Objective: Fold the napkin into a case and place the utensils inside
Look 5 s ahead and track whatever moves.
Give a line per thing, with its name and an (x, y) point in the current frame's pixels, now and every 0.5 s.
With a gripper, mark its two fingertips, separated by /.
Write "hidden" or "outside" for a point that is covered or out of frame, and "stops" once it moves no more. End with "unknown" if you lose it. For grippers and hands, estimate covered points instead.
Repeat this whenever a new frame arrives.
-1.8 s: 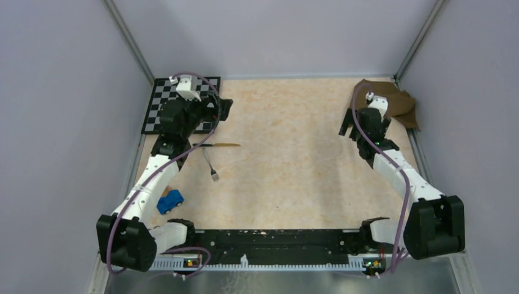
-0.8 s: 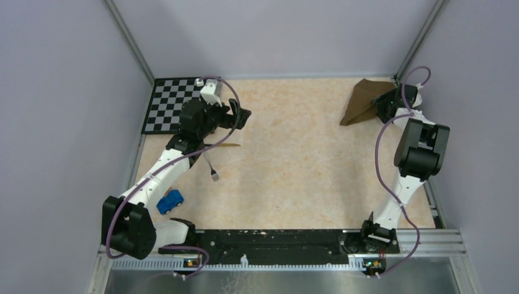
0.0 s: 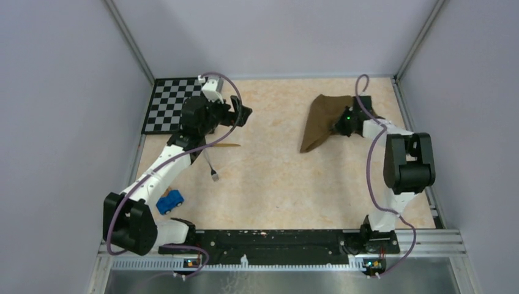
brown cloth napkin: (328, 119) (317, 137) (305, 155) (295, 171) (295, 171) (295, 171) (295, 171) (293, 170) (279, 135) (272, 131) (284, 164)
robot's left gripper: (232, 106)/(251, 109) (245, 122)/(261, 121) (273, 136)/(288, 139) (298, 160)/(308, 164) (293, 164)/(305, 167) (287, 164)/(305, 168) (287, 159)/(305, 163) (287, 171)/(290, 171) (278, 127)/(278, 127) (256, 99)/(256, 99) (280, 168)/(296, 171)
robot's right gripper: (330, 129)/(330, 129) (300, 175)/(310, 176) (313, 151)/(323, 154) (312, 139)/(315, 141) (305, 140)/(309, 142) (305, 144)/(311, 147) (305, 144)/(305, 145) (305, 145)/(305, 145) (311, 115)/(311, 115) (351, 66)/(352, 67) (315, 133)/(325, 137)

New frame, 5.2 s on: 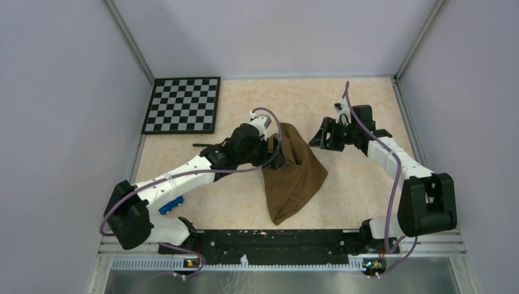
brown cloth napkin: (293, 175) (293, 175) (290, 175) (289, 170) (295, 123) (290, 99) (290, 101) (291, 102) (295, 104) (316, 120) (317, 155)
robot's left gripper: (268, 158)/(287, 161) (269, 164)/(288, 166) (263, 165)/(283, 167) (254, 158)/(275, 161) (251, 135)/(271, 142) (263, 134)/(282, 143) (261, 128)/(273, 139) (274, 141)/(280, 150) (277, 149)/(277, 149) (233, 115)/(233, 115) (257, 87)/(257, 87)
robot's right gripper: (310, 144)/(320, 146) (301, 166)/(306, 167) (295, 168)/(298, 169) (290, 155)/(290, 155) (294, 52)/(294, 52) (297, 22)/(297, 22) (298, 22)/(298, 22) (297, 21)/(297, 21) (310, 22)/(310, 22) (422, 47)/(422, 47) (374, 87)/(374, 87)

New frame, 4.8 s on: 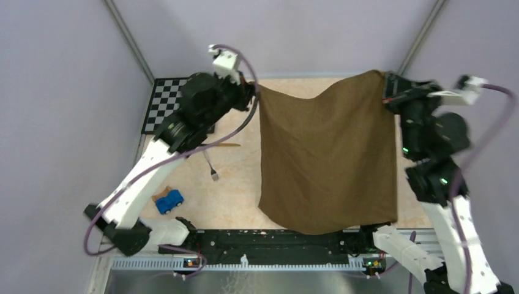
brown cloth napkin: (328, 156) (295, 154) (295, 153) (298, 152) (304, 147) stops
robot's left gripper: (254, 86)/(254, 86) (252, 80)/(271, 84) (254, 125)/(273, 126) (276, 168)/(293, 169) (298, 161)/(315, 159) (290, 153)/(307, 152) (278, 135)/(294, 141) (259, 143)/(274, 146) (259, 146)/(274, 148) (237, 170)/(257, 165) (238, 186)/(248, 179)
robot's right gripper: (390, 71)/(390, 71) (351, 90)/(368, 95) (323, 127)/(339, 132) (331, 136)/(345, 143) (341, 117)/(354, 124) (327, 121)/(342, 126) (361, 176)/(371, 186) (363, 190)/(371, 199) (361, 190)/(367, 197) (365, 193)/(365, 194) (364, 190)/(364, 191)

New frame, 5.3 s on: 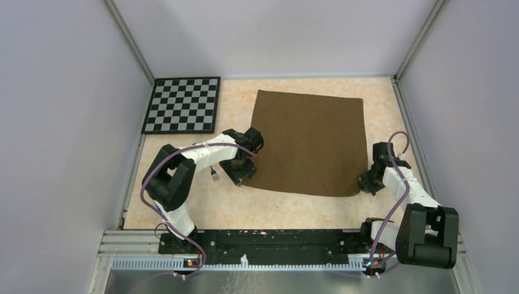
brown cloth napkin: (307, 145) (307, 145) (313, 148) (328, 158) (310, 144) (307, 134) (307, 138) (307, 145) (307, 150) stops
robot's left gripper: (239, 185)/(249, 178) (245, 184)/(249, 181) (251, 156)/(251, 156) (230, 91)/(230, 91) (261, 71)/(261, 71) (268, 89)/(268, 89) (259, 121)/(259, 121) (256, 147)/(256, 147) (257, 150)/(257, 150) (256, 162)/(256, 162) (254, 165)/(254, 165)
robot's right gripper: (363, 188)/(363, 189) (363, 189)/(363, 189) (374, 148)/(375, 148) (426, 129)/(427, 129) (381, 95)/(382, 96) (354, 98)/(354, 98) (362, 132)/(363, 133) (364, 151)/(365, 152) (367, 155)/(367, 155) (365, 162)/(366, 162) (365, 165)/(366, 165)

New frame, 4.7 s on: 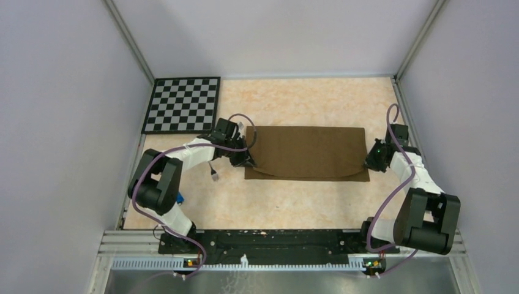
robot's left gripper: (256, 165)/(256, 165) (254, 163)/(254, 163) (253, 170)/(253, 170) (253, 172)/(253, 172) (250, 173)/(252, 173) (252, 162)/(265, 158) (255, 160)/(271, 154) (268, 129)/(280, 121) (260, 126)/(273, 118) (252, 126)/(265, 118) (251, 124)/(265, 117)
robot's right gripper: (365, 165)/(365, 165) (367, 163)/(367, 163) (367, 166)/(368, 167) (364, 172)/(365, 173) (365, 171)/(367, 173) (357, 152)/(367, 159) (345, 147)/(358, 155) (335, 123)/(340, 133) (326, 117)/(333, 125) (320, 119)/(323, 128) (354, 116)/(361, 125)

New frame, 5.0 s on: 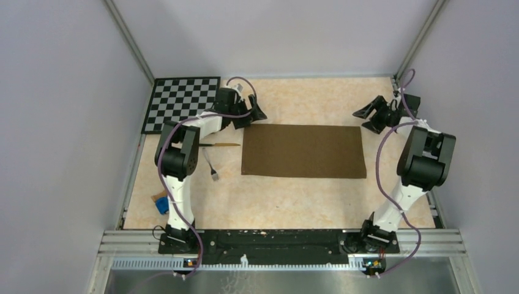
brown cloth napkin: (303, 151) (305, 151) (307, 152) (308, 152) (316, 152) (324, 152) (324, 153) (308, 152) (302, 151) stops
robot's left gripper: (251, 124)/(266, 117) (262, 123)/(279, 119) (278, 145)/(295, 145) (279, 138)/(294, 142) (275, 137)/(291, 141) (274, 139)/(289, 142) (272, 137)/(287, 140) (267, 132)/(283, 135) (265, 132)/(281, 134) stops
robot's right gripper: (353, 115)/(361, 124) (335, 144)/(346, 153) (355, 137)/(371, 143) (356, 150)/(369, 153) (357, 152)/(363, 153) (380, 151)/(380, 151) (354, 144)/(354, 144) (305, 145)/(305, 145) (290, 140)/(290, 140) (285, 141)/(286, 141) (287, 136)/(297, 142)

